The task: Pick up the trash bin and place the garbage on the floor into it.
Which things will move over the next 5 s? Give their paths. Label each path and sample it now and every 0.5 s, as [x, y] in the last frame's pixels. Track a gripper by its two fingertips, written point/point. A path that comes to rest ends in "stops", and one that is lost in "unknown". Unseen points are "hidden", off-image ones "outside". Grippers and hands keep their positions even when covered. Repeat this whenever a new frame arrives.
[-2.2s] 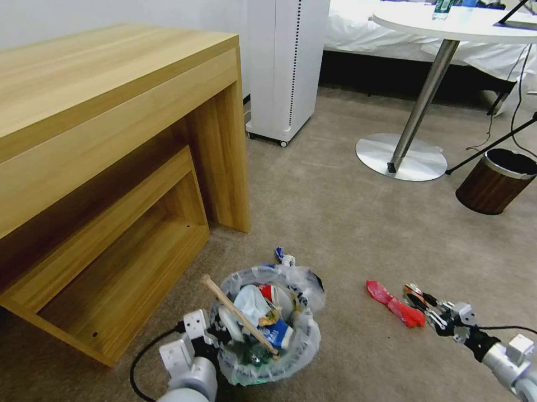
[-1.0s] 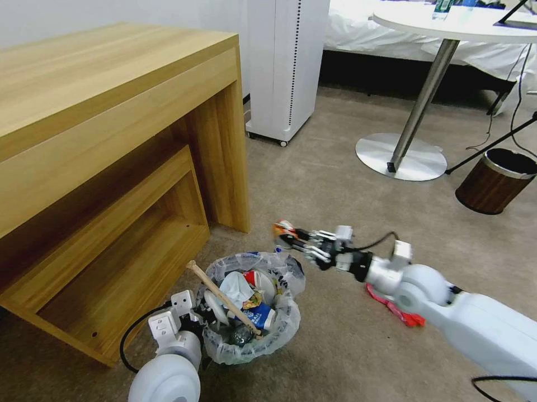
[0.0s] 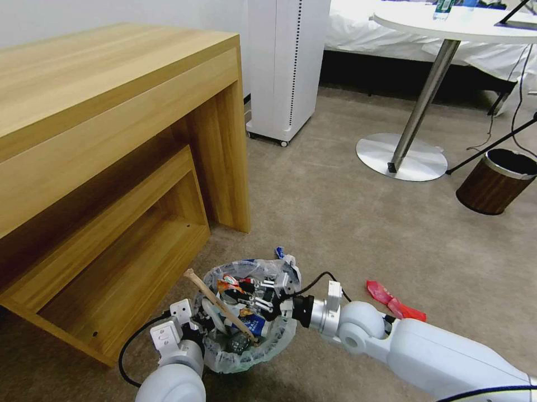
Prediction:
trash bin with plastic liner: [247, 317] [248, 320] [250, 324] [248, 319] [242, 312] [243, 313] [239, 315] [241, 318] [239, 324] [239, 327] [239, 330]
orange and silver snack wrapper: [229, 289] [236, 295] [240, 311] [240, 312] [236, 306] [237, 308] [234, 308] [235, 312] [234, 317] [233, 320] [233, 323]
robot's left gripper: [201, 308]/[201, 308] [203, 311]/[203, 311] [202, 316]/[203, 316] [200, 308]/[200, 308] [195, 305]/[195, 304] [196, 309]/[196, 309] [194, 308]/[195, 308] [194, 313]/[195, 313] [194, 315]/[194, 315] [193, 321]/[193, 321] [193, 324]/[193, 324]
robot's right gripper: [231, 282]/[228, 289] [240, 290]/[236, 299] [250, 281]/[238, 308] [293, 216]/[273, 241] [345, 203]/[316, 214] [382, 211]/[351, 215] [388, 216]/[358, 218] [368, 218]/[341, 221] [332, 220]/[307, 223] [307, 252]/[283, 257] [303, 259]/[279, 264]

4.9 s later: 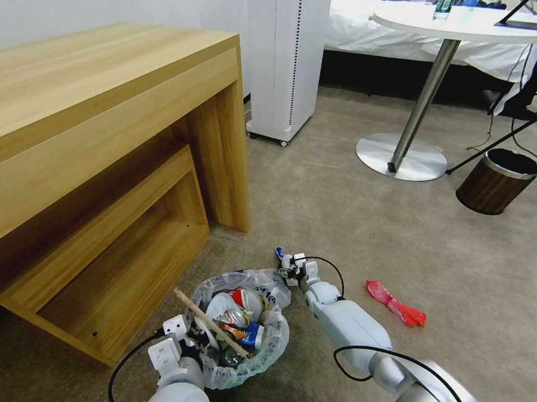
trash bin with plastic liner: [239, 329] [240, 332] [240, 338] [238, 339] [239, 342] [240, 343] [239, 342] [239, 344] [240, 348] stops
orange and silver snack wrapper: [233, 322] [233, 326] [234, 331] [231, 332] [233, 335] [233, 336] [231, 336] [232, 339] [235, 344] [233, 348] [234, 350]
blue and white plastic wrapper: [289, 266] [289, 266] [289, 265] [289, 259] [276, 228] [243, 252] [213, 318] [217, 338] [221, 343] [225, 338] [230, 333]
robot's left gripper: [193, 324]/[193, 324] [192, 326]/[193, 326] [193, 331]/[193, 331] [191, 331]/[191, 331] [189, 335]/[189, 335] [195, 337]/[195, 337] [194, 339]/[194, 339] [193, 341]/[193, 341] [193, 343]/[193, 343] [194, 347]/[194, 346] [194, 348]/[194, 347]
robot's right gripper: [303, 258]/[279, 263] [304, 262]/[281, 267] [297, 264]/[284, 267] [291, 263]/[290, 263] [287, 229]/[286, 229] [243, 238]/[243, 238] [226, 321]/[226, 321] [227, 354]/[227, 354] [228, 356]/[226, 360] [233, 335]/[222, 359] [248, 320]/[231, 354]

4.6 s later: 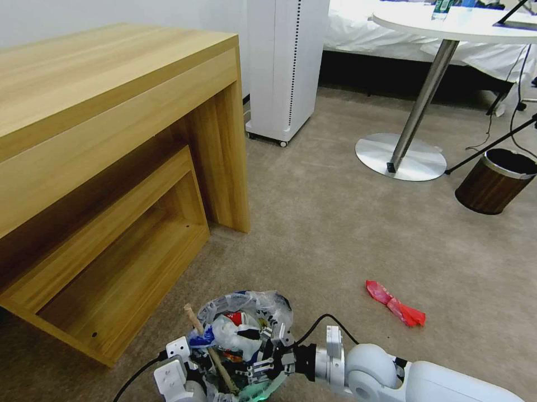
trash bin with plastic liner: [241, 348] [242, 348] [243, 343] [243, 330] [246, 320] [229, 301] [234, 295] [240, 293] [246, 300] [249, 309] [249, 316]
orange and silver snack wrapper: [232, 349] [234, 350] [236, 345] [238, 328] [240, 319] [223, 301] [227, 294] [233, 293] [238, 300] [240, 308] [239, 315]
blue and white plastic wrapper: [226, 337] [231, 332] [235, 324] [237, 307] [239, 298] [226, 281] [229, 274] [235, 273] [241, 281] [243, 289] [243, 297]
red plastic bag: [395, 305] [395, 305] [395, 305] [395, 305] [395, 305] [395, 305] [395, 305] [395, 305] [392, 304] [381, 298] [363, 289]
robot's left gripper: [193, 347]/[194, 347] [194, 347]/[194, 347] [195, 348]/[195, 348] [197, 325]/[197, 325] [198, 313]/[198, 313] [183, 292]/[183, 292] [186, 281]/[186, 281] [193, 281]/[193, 281] [200, 287]/[200, 287] [201, 294]/[201, 294] [201, 303]/[201, 303]
robot's right gripper: [236, 334]/[224, 362] [252, 320]/[234, 354] [252, 293]/[234, 326] [277, 246]/[257, 272] [305, 215]/[282, 236] [352, 197]/[326, 210] [408, 220]/[376, 227] [464, 218]/[424, 218] [487, 243]/[443, 242] [485, 241]/[440, 242] [476, 229]/[431, 232]

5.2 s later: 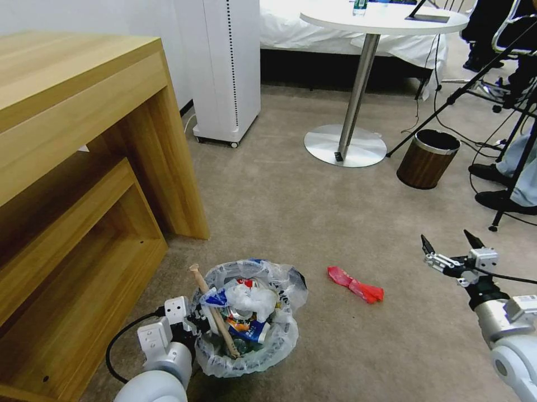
trash bin with plastic liner: [248, 319] [249, 327] [251, 332] [251, 334] [252, 337] [251, 339] [252, 341] [257, 339] [259, 332] [262, 335] [256, 332]
orange and silver snack wrapper: [239, 318] [240, 327] [242, 332] [242, 335] [242, 337] [242, 340] [242, 341] [247, 339] [250, 332] [253, 335] [247, 332]
blue and white plastic wrapper: [243, 300] [243, 307] [245, 312] [246, 315] [245, 317] [245, 320] [245, 321] [249, 319] [252, 312] [255, 316] [249, 312]
red plastic bag: [356, 286] [356, 293] [362, 314] [362, 316] [362, 317] [362, 317] [362, 317] [362, 317] [362, 316] [362, 316] [360, 309]
robot's left gripper: [200, 305]/[200, 305] [200, 311]/[200, 311] [201, 316]/[202, 316] [201, 319]/[202, 319] [203, 323]/[203, 323] [203, 329]/[203, 329] [202, 330]/[202, 330] [205, 331]/[205, 330] [209, 318]/[209, 318] stops
robot's right gripper: [469, 231]/[425, 235] [462, 235]/[419, 240] [453, 237]/[411, 243] [448, 235]/[407, 241] [444, 260]/[408, 270] [391, 286]/[366, 298] [385, 302]/[363, 316] [380, 308]/[358, 321] [378, 309]/[355, 322] [371, 311]/[354, 320] [363, 307]/[356, 311]

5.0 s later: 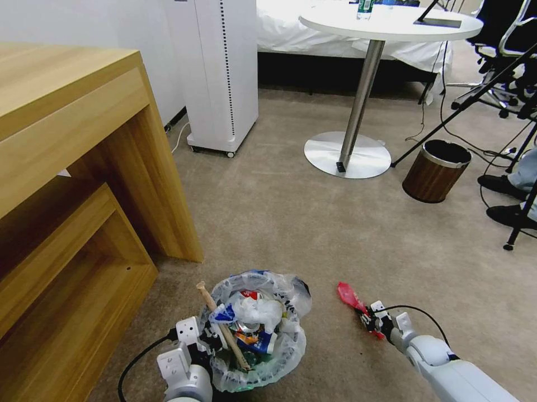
trash bin with plastic liner: [256, 332] [258, 329] [257, 329] [256, 331] [255, 335] [255, 332] [256, 334] [257, 334] [256, 327] [254, 308] [263, 295]
orange and silver snack wrapper: [247, 332] [249, 329] [249, 329] [248, 331] [247, 336] [247, 333] [248, 335] [249, 334] [249, 326] [248, 307] [256, 292]
blue and white plastic wrapper: [249, 312] [251, 310] [251, 309] [250, 312] [251, 318] [252, 313] [254, 317] [256, 317] [257, 311] [256, 294] [265, 282]
red plastic bag: [360, 309] [352, 271] [304, 246] [244, 297] [240, 320] [242, 317] [244, 321] [246, 322] [248, 315] [245, 297] [255, 284]
robot's left gripper: [208, 322]/[208, 322] [209, 319]/[209, 319] [213, 317]/[213, 317] [211, 320]/[211, 320] [209, 323]/[209, 323] [209, 322]/[209, 322] [209, 325]/[209, 325] [209, 325]/[209, 325] [211, 318]/[211, 318] [210, 298]/[210, 298] [222, 279]/[223, 279]
robot's right gripper: [363, 307]/[356, 311] [353, 282]/[353, 282] [298, 229]/[298, 229] [241, 298]/[241, 299] [242, 327]/[242, 328] [244, 321]/[243, 322] [247, 313]/[238, 334] [258, 295]/[244, 330] [282, 248]/[264, 279] [353, 174]/[326, 190] [392, 194]/[362, 207]

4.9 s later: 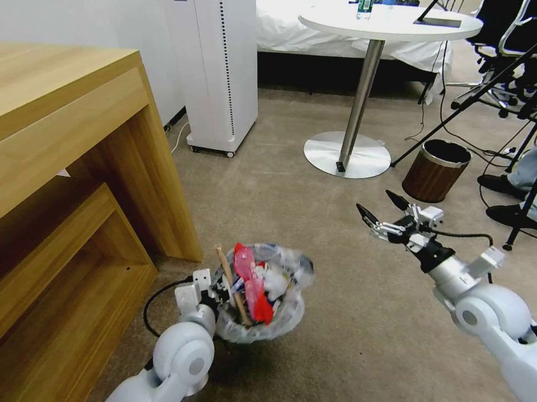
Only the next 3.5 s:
trash bin with plastic liner: [261, 295] [271, 294] [271, 293] [266, 281] [261, 280] stops
orange and silver snack wrapper: [254, 292] [265, 292] [264, 290] [259, 277] stops
blue and white plastic wrapper: [263, 281] [273, 282] [272, 281] [265, 266] [262, 264] stops
red plastic bag: [253, 284] [262, 284] [262, 283] [259, 263] stops
robot's left gripper: [219, 283]/[219, 283] [232, 277]/[232, 277] [230, 279]/[231, 279] [228, 272]/[239, 271] [205, 272]/[235, 267] [178, 272]/[214, 264] [67, 255]/[123, 237] [41, 265]/[103, 243]
robot's right gripper: [388, 189]/[358, 203] [402, 197]/[371, 210] [403, 199]/[372, 212] [386, 214]/[358, 228] [383, 216]/[355, 231] [393, 207]/[364, 222] [471, 198]/[426, 195] [530, 219]/[476, 204]

